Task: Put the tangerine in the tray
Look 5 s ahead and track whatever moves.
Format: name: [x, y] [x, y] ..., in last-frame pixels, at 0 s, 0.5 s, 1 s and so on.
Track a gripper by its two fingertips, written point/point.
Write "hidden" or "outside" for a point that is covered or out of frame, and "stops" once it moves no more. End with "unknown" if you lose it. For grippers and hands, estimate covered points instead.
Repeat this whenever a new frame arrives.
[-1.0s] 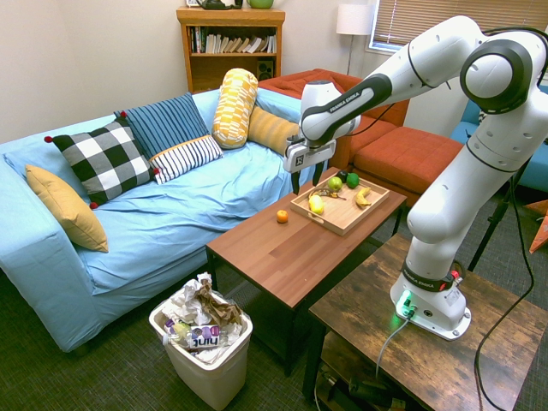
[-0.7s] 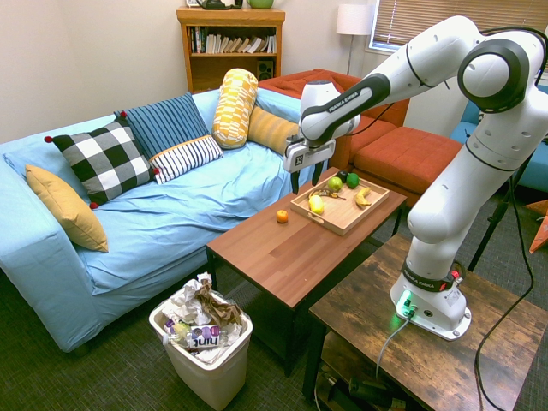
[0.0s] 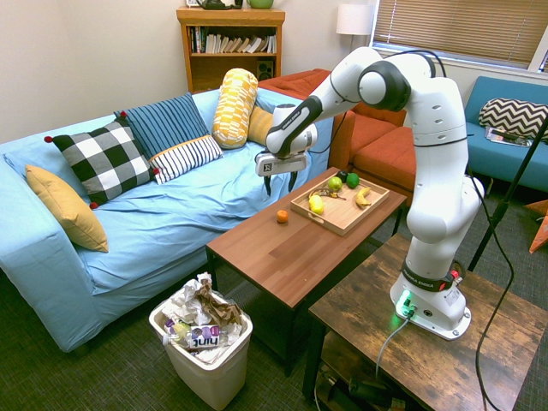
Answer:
orange tangerine: [282, 217] [282, 217] [282, 217] [282, 217] [285, 210] [298, 195] [322, 196] [335, 204] [340, 218] stops
robot gripper: [270, 196]/[289, 192] [270, 212]/[290, 208] [271, 220]/[290, 216] [273, 220]/[289, 217] [280, 212]/[291, 209] [293, 197]/[303, 195] [317, 196]/[328, 197] [330, 204]/[341, 205] [335, 218]/[345, 219] stops

